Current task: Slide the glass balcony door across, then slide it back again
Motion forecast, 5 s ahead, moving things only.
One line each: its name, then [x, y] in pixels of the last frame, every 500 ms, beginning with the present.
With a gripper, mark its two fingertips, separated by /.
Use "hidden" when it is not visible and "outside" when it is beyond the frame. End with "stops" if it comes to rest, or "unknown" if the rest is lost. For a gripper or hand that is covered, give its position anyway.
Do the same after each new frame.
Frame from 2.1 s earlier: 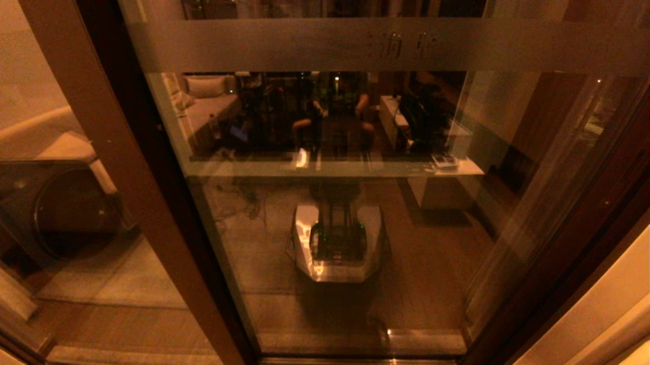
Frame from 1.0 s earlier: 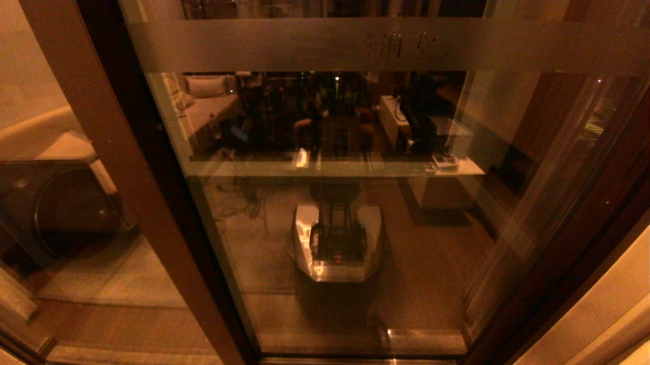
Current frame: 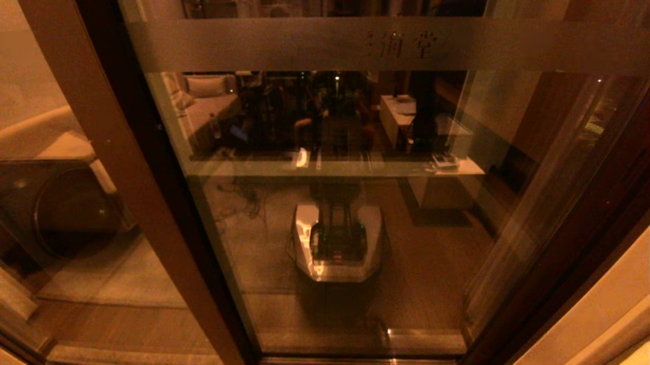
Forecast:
robot's right gripper: outside outside outside outside outside [642, 166]/[644, 166] [622, 159]/[624, 159] [617, 161]/[619, 161] [607, 165]/[609, 165] [615, 163]/[617, 163] [631, 159]/[633, 159]

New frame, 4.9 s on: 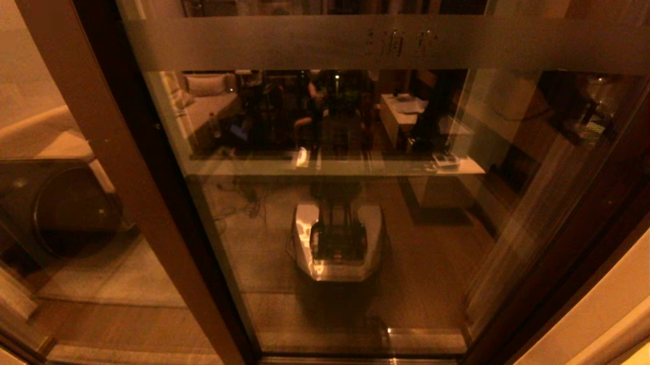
brown-framed sliding glass door: [374, 162] [374, 162] [374, 162] [374, 162] [374, 162] [373, 162] [372, 162] [367, 162] [360, 162] [352, 162] [353, 162]
robot's right gripper: [631, 157]/[632, 158] [619, 174]/[621, 174] [606, 165]/[608, 165] [602, 161]/[603, 161] [602, 162]/[603, 162] [592, 161]/[594, 161] [580, 158]/[581, 158] [574, 159]/[575, 159] [569, 161]/[571, 160] [564, 162]/[566, 162] [560, 164]/[562, 163]

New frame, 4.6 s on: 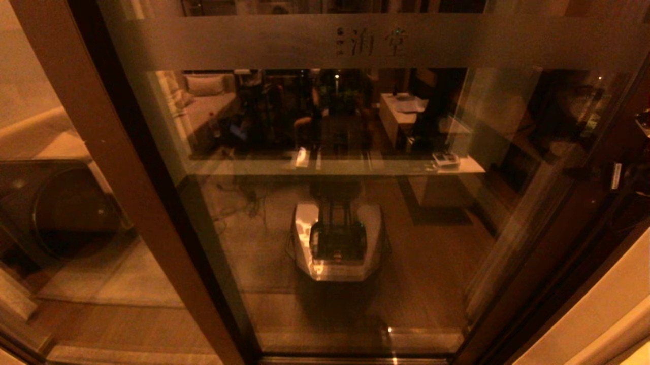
brown-framed sliding glass door: [352, 162] [353, 162] [354, 162] [354, 162] [354, 162] [354, 162] [350, 162] [344, 162] [327, 162] [309, 162] [293, 162]
robot's right gripper: [562, 163]/[564, 163] [561, 163]/[562, 163] [602, 157]/[604, 157] [631, 150]/[633, 150] [635, 150]/[638, 150] [626, 145]/[627, 145] [600, 149]/[602, 150] [575, 152]/[577, 152] [565, 153]/[567, 153] [542, 162]/[544, 162] [527, 166]/[528, 166]

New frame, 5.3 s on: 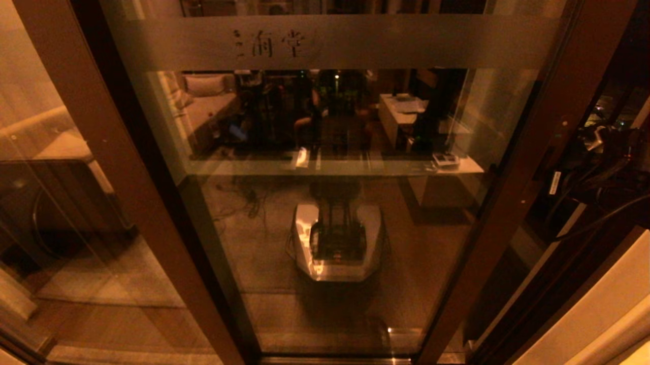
brown-framed sliding glass door: [282, 162] [281, 162] [274, 162] [267, 162] [259, 162] [251, 162] [243, 162] [233, 162] [225, 162] [221, 162] [216, 162]
robot's right gripper: [520, 167]/[521, 167] [515, 167]/[516, 167] [511, 170]/[513, 170] [505, 170]/[507, 170] [493, 170]/[495, 170] [478, 165]/[479, 165] [464, 166]/[465, 166] [450, 167]/[451, 167] [434, 166]/[435, 166] [422, 166]/[424, 166] [413, 164]/[415, 164]

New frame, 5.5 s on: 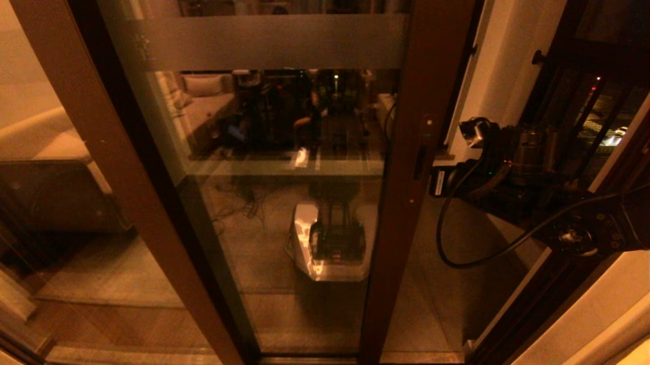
brown-framed sliding glass door: [212, 162] [205, 162] [197, 162] [194, 162] [192, 162] [186, 162] [182, 162] stops
robot's right gripper: [404, 164]/[405, 164] [395, 166]/[396, 166] [386, 165]/[387, 165] [377, 166]/[379, 166] [372, 165]/[373, 165] [359, 169]/[361, 169] [352, 172]/[353, 172] [378, 173]/[379, 173] [508, 187]/[509, 186] outside outside

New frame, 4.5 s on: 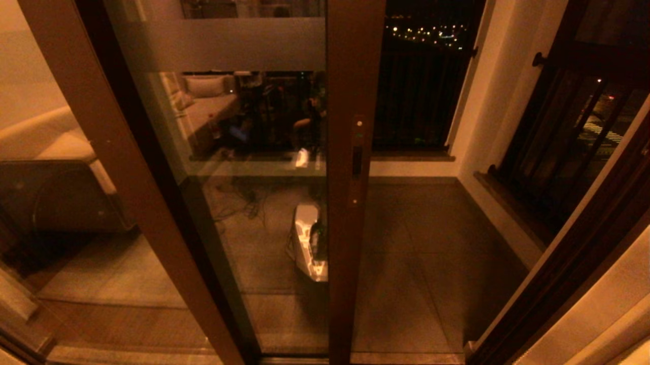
robot's left gripper: outside outside outside outside outside outside outside outside outside [120, 128]/[122, 128] [278, 158]/[281, 158]

